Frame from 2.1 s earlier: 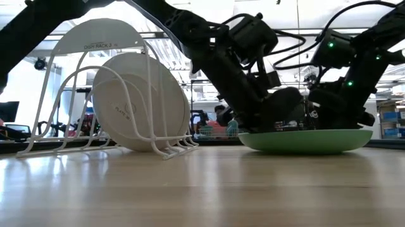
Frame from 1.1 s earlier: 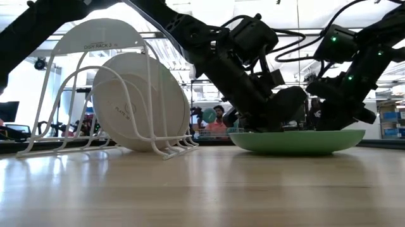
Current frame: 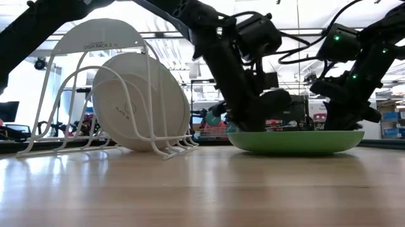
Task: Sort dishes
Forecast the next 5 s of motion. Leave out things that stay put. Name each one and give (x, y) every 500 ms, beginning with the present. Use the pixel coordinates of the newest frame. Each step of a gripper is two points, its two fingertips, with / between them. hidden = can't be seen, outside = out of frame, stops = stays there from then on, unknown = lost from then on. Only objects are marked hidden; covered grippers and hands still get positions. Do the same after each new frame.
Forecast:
yellow patterned plate with white underside: hidden hidden hidden hidden hidden (296, 126) (298, 121) (301, 116) (301, 114) (301, 112) (302, 107)
green plate: (296, 141) (300, 141) (306, 141) (303, 139) (300, 138) (297, 136) (299, 135) (302, 134) (302, 135) (299, 135) (294, 134)
robot's left gripper: (263, 145)/(263, 145) (266, 154)/(266, 154) (276, 159)/(276, 159) (280, 159)/(280, 159) (287, 149)/(287, 149) (290, 128)/(290, 128) (296, 106)/(296, 106) (296, 81)/(296, 81) (280, 65)/(281, 65) (269, 78)/(273, 76) (264, 84)/(274, 79)
robot's right gripper: (328, 140)/(328, 140) (327, 138)/(336, 142) (318, 143)/(330, 152) (318, 146)/(325, 150) (314, 139)/(316, 141) (311, 123)/(311, 123) (310, 114)/(310, 114) (309, 103)/(309, 103) (308, 101)/(308, 101) (308, 98)/(308, 98) (307, 89)/(307, 89)

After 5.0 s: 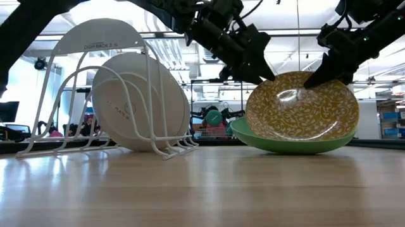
yellow patterned plate with white underside: (302, 107) (299, 105) (297, 103) (296, 99) (294, 94) (288, 86) (279, 73) (271, 62) (266, 58) (273, 54) (283, 50)
robot's left gripper: (264, 84)/(274, 79) (271, 90)/(280, 85) (275, 92)/(277, 90) (277, 85)/(278, 84) (278, 72)/(279, 71) (275, 65)/(276, 65) (274, 44)/(275, 44) (269, 36)/(269, 37) (269, 37)/(269, 38) (277, 45)/(277, 46) (295, 28)/(295, 29)
robot's right gripper: (307, 89)/(307, 89) (303, 85)/(303, 85) (300, 80)/(300, 80) (299, 79)/(300, 80) (300, 66)/(302, 71) (304, 49)/(307, 57) (320, 22)/(321, 37) (331, 26)/(335, 51) (319, 25)/(319, 52) (314, 31)/(314, 59) (309, 37)/(310, 64)

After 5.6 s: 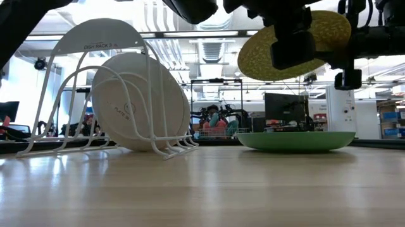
yellow patterned plate with white underside: (294, 46) (293, 42) (292, 39) (291, 36) (290, 35) (289, 40) (288, 44) (280, 33) (264, 25) (235, 16) (208, 12)
robot's left gripper: (310, 20)/(310, 22) (311, 15)/(312, 20) (304, 19)/(308, 35) (295, 22)/(300, 38) (284, 19)/(294, 43) (280, 9)/(291, 36) outside/(286, 5) outside outside outside outside
robot's right gripper: (303, 41)/(303, 55) (302, 37)/(302, 44) (302, 34)/(302, 37) (302, 32)/(301, 34) (301, 33)/(301, 35) (301, 30)/(300, 32) (300, 32)/(299, 34) (292, 25)/(292, 27) (275, 15)/(274, 17) (250, 3)/(249, 5) outside/(221, 1)

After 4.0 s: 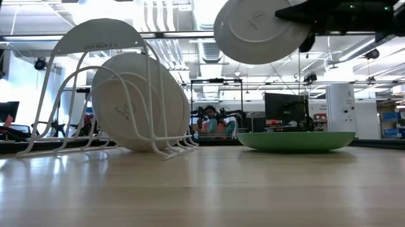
yellow patterned plate with white underside: (264, 25) (235, 16) (208, 12) (197, 8) (190, 21) (185, 40) (174, 55) (157, 66) (145, 73) (136, 79) (131, 81)
robot's right gripper: (275, 15)/(274, 17) (250, 3)/(249, 5) outside/(221, 1) outside (208, 9)/(208, 11) (201, 27)/(201, 29) (188, 45)/(188, 47) (171, 55)/(171, 56) (161, 55)/(161, 57) (150, 69)/(150, 70) (142, 70)/(143, 71)

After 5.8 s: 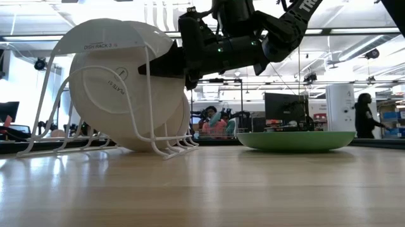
yellow patterned plate with white underside: (127, 79) (125, 78) (125, 78) (121, 87) (117, 96) (116, 99) (116, 100) (119, 98) (118, 97) (115, 96) (112, 96)
white wire dish rack: (108, 95) (108, 95) (108, 95) (108, 95) (108, 95) (108, 95) (108, 95) (105, 95) (100, 94) (94, 93) (90, 93)
large white plate: (138, 102) (138, 102) (138, 102) (136, 102) (134, 102) (134, 102) (134, 102) (135, 102) (132, 102) (128, 102) (124, 102)
small white plate: (155, 112) (155, 112) (155, 112) (155, 112) (155, 112) (155, 112) (155, 112) (154, 112) (149, 112) (145, 112) (141, 112)
robot's right gripper: (141, 68)/(142, 69) (140, 65)/(140, 66) (140, 65)/(140, 66) (133, 74)/(134, 75) (128, 85)/(129, 86) (129, 88)/(130, 89) (129, 88)/(130, 90) (129, 92)/(132, 95) (132, 93)/(137, 98) (133, 95)/(138, 101) (132, 95)/(138, 101)

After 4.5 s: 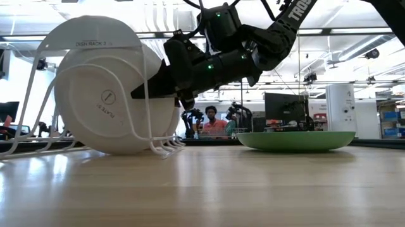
yellow patterned plate with white underside: (115, 96) (112, 96) (112, 96) (111, 96) (118, 96) (122, 95) (125, 95) stops
white wire dish rack: (94, 93) (90, 93) (90, 93) (90, 93) (95, 92) (98, 91) (101, 91) stops
robot's right gripper: (133, 95)/(138, 101) (132, 95)/(138, 101) (133, 96)/(138, 103) (133, 97)/(139, 105) (143, 94)/(148, 101) (149, 95)/(153, 102) (155, 94)/(158, 100) stops

